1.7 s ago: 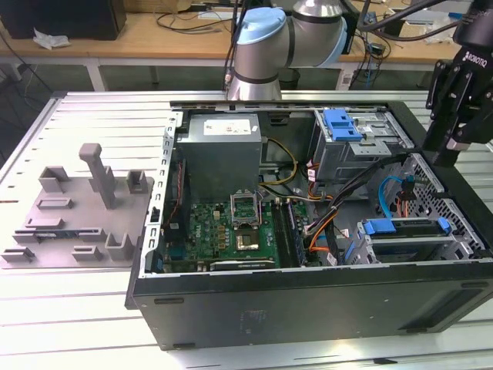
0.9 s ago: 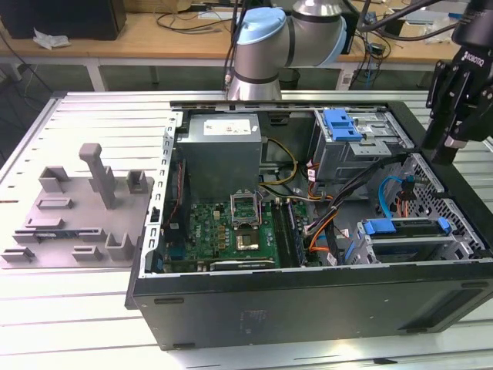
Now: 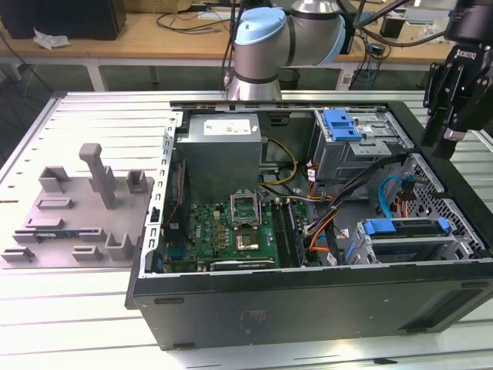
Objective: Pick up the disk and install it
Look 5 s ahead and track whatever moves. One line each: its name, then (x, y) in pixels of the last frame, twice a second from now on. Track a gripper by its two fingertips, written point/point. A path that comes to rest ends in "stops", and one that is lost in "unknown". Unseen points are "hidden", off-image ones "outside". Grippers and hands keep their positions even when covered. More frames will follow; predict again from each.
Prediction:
gripper: (429, 146)/(440, 156) (426, 148)/(437, 157) (423, 153)/(434, 162) (423, 155)/(433, 165) (424, 157)/(434, 166) (423, 162)/(428, 167) (420, 167)/(425, 172) (423, 169)/(428, 174) (422, 168)/(426, 172) (419, 173)/(423, 177) (419, 174)/(423, 178)

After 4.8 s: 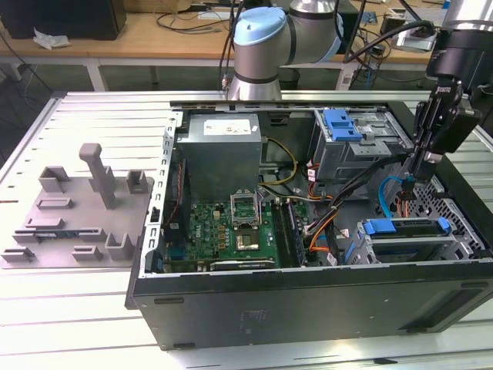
gripper: (418, 174)/(423, 178) (416, 175)/(421, 179) (417, 177)/(422, 181) (417, 177)/(423, 181) (419, 179)/(422, 181) (420, 179)/(421, 181) (419, 180)/(421, 181) (417, 181)/(418, 183) (416, 183)/(417, 185) (416, 184)/(417, 186) (416, 187)/(418, 189)

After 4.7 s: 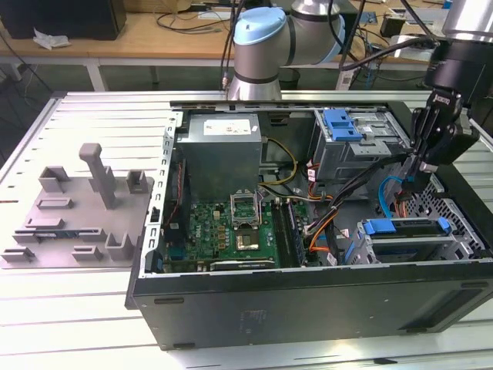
gripper: (416, 185)/(417, 187) (416, 188)/(417, 191) (417, 190)/(418, 192) (418, 188)/(420, 191) (420, 186)/(421, 189) (421, 188)/(423, 191) (423, 191)/(424, 194) (425, 194)/(427, 197) (426, 196)/(428, 199) stops

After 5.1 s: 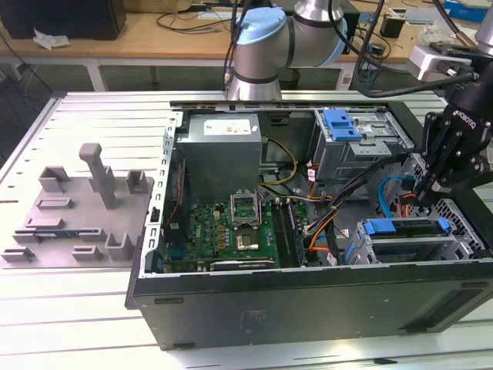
gripper: (424, 198)/(426, 202) (424, 199)/(426, 203) (426, 203)/(428, 206) (426, 205)/(428, 208) (427, 207)/(429, 211) (428, 210)/(430, 213) stops

